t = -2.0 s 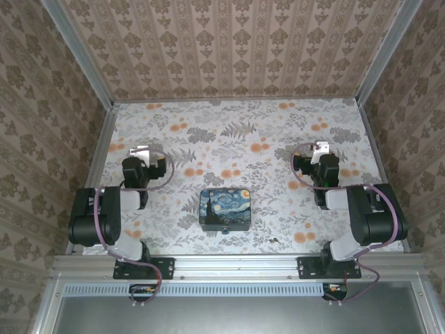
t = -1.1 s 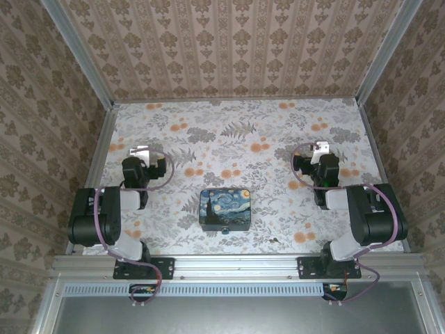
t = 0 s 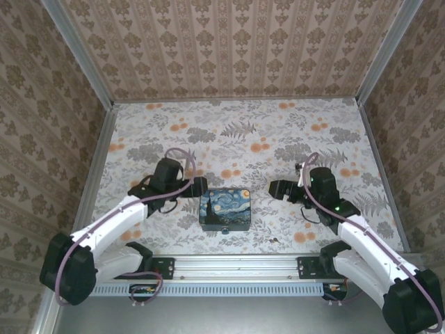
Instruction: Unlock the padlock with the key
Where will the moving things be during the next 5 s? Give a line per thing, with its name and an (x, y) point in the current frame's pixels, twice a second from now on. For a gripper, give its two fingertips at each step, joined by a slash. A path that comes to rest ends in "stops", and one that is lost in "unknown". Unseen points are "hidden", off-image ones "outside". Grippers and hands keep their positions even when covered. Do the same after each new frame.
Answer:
Starry Night tin box: (225, 209) (225, 209) (225, 209) (225, 195) (224, 173) stops
small blue padlock: (225, 231) (225, 231) (225, 231) (222, 216) (220, 191) (223, 192) stops
robot's left gripper: (185, 184)/(204, 183) (189, 202)/(207, 201) (199, 204)/(214, 202) (203, 187)/(217, 184) (205, 164)/(218, 160) (197, 171)/(216, 165) (190, 177)/(209, 173) (193, 182)/(212, 179) stops
robot's right gripper: (269, 185)/(285, 187) (252, 203)/(267, 206) (243, 199)/(252, 201) (242, 186)/(248, 188) (241, 165)/(248, 168) (251, 164)/(264, 170) (263, 208)/(276, 211) (265, 232)/(279, 232) (265, 236)/(279, 233) (266, 239)/(279, 235) (267, 240)/(279, 236)

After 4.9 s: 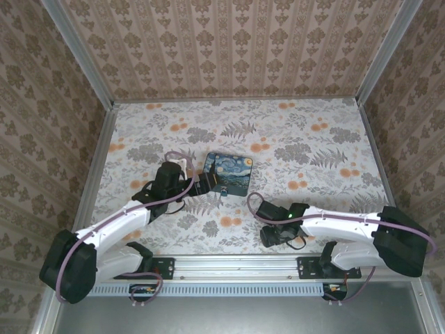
small metal key: hidden hidden hidden hidden hidden hidden hidden hidden (241, 168) (240, 157) (242, 155)
robot's left gripper: (194, 183)/(213, 179) (194, 183)/(213, 179) (195, 183)/(213, 179) (195, 183)/(214, 179) (196, 182)/(214, 178) (196, 185)/(214, 180) (197, 186)/(215, 181) (208, 169)/(222, 163) (221, 167)/(227, 162) (233, 167)/(236, 161) (238, 164)/(240, 159)
robot's right gripper: (267, 240)/(279, 235) (268, 241)/(279, 236) (266, 243)/(279, 237) (266, 244)/(279, 238) (268, 244)/(278, 239) (270, 243)/(272, 241) (264, 227)/(265, 227) (246, 188)/(247, 188) (243, 170)/(243, 170) (242, 158)/(242, 158) (244, 157)/(245, 158)

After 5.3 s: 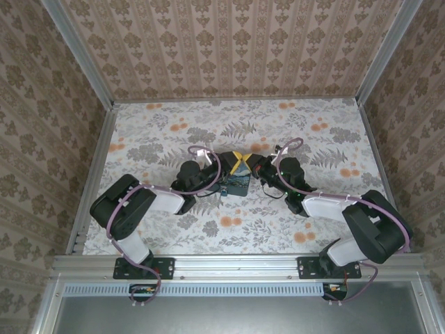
small metal key: (242, 156) (243, 156) (243, 156) (236, 155) (229, 155) (225, 157) (229, 161) stops
robot's left gripper: (239, 160)/(241, 156) (242, 161)/(243, 158) (241, 159)/(242, 158) (242, 160)/(242, 160) (227, 156)/(227, 156) (223, 156)/(223, 156) (226, 163)/(226, 163) stops
robot's right gripper: (244, 158)/(244, 158) (244, 158)/(244, 158) (244, 157)/(244, 157) (245, 155)/(245, 159) (266, 150)/(269, 157) (249, 148)/(253, 150) (233, 154)/(236, 155) (232, 157)/(234, 157) (232, 160)/(233, 160) stops

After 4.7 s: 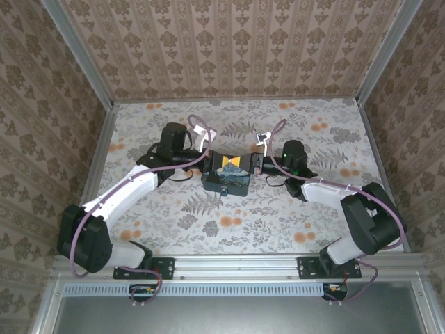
robot's left gripper: (228, 161)/(228, 161) (230, 163)/(230, 163) (230, 162)/(230, 162) (230, 162)/(230, 162) (230, 162)/(230, 162) (230, 162)/(230, 162) (231, 163)/(231, 163) (231, 163)/(231, 163) (231, 163)/(231, 163) (213, 157)/(223, 158) (200, 156)/(212, 151)
robot's right gripper: (232, 161)/(232, 161) (231, 161)/(232, 162) (232, 162)/(232, 162) (232, 164)/(233, 164) (233, 164)/(234, 164) (233, 164)/(234, 164) (233, 163)/(234, 163) (234, 162)/(235, 163) (235, 163)/(235, 163) (237, 165)/(237, 165) (240, 166)/(240, 166)

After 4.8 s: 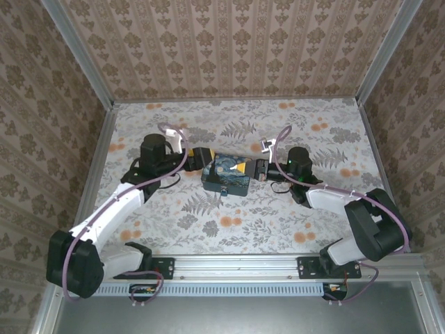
small metal key: (230, 168) (231, 167) (232, 165) (230, 163) (230, 162) (228, 160) (224, 155) (220, 148) (217, 142) stops
robot's left gripper: (200, 153)/(213, 153) (209, 161)/(217, 151) (221, 161)/(224, 151) (226, 162)/(229, 156) (228, 160)/(229, 158) (229, 158)/(229, 157) (217, 148)/(217, 148) (212, 140)/(212, 140) stops
robot's right gripper: (238, 167)/(238, 167) (238, 163)/(238, 163) (234, 166)/(234, 165) (231, 164)/(232, 163) (230, 164)/(231, 164) (229, 165)/(232, 162) (249, 152)/(259, 148) (237, 149)/(242, 151) (226, 146)/(228, 150) (219, 150)/(221, 154) (215, 151)/(217, 154)

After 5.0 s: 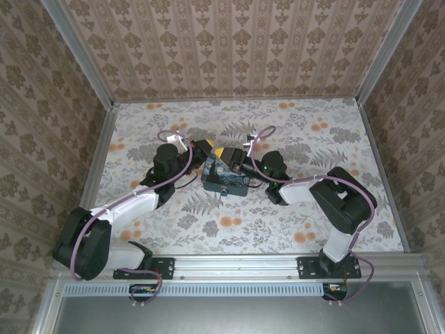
Starry Night tin box: (227, 174) (227, 174) (227, 174) (227, 174) (227, 174) (227, 173) (226, 169) (225, 166) (226, 164) stops
small metal key: (214, 144) (213, 147) (212, 149) (215, 158) (224, 174) (231, 186) (232, 182) (234, 171) (236, 164) stops
robot's left gripper: (212, 143)/(212, 143) (212, 143)/(212, 143) (211, 144)/(211, 144) (209, 146)/(210, 146) (188, 159)/(200, 149) (181, 176)/(199, 168) (186, 181)/(204, 173) (203, 192)/(220, 188) (214, 188)/(231, 184) (218, 186)/(235, 185) (217, 185)/(234, 189)
robot's right gripper: (215, 151)/(217, 154) (214, 153)/(215, 155) (214, 154)/(214, 154) (214, 154)/(214, 154) (231, 171)/(231, 172) (233, 189)/(233, 189) (235, 185)/(235, 185) (239, 174)/(239, 174) (241, 161)/(241, 161) stops

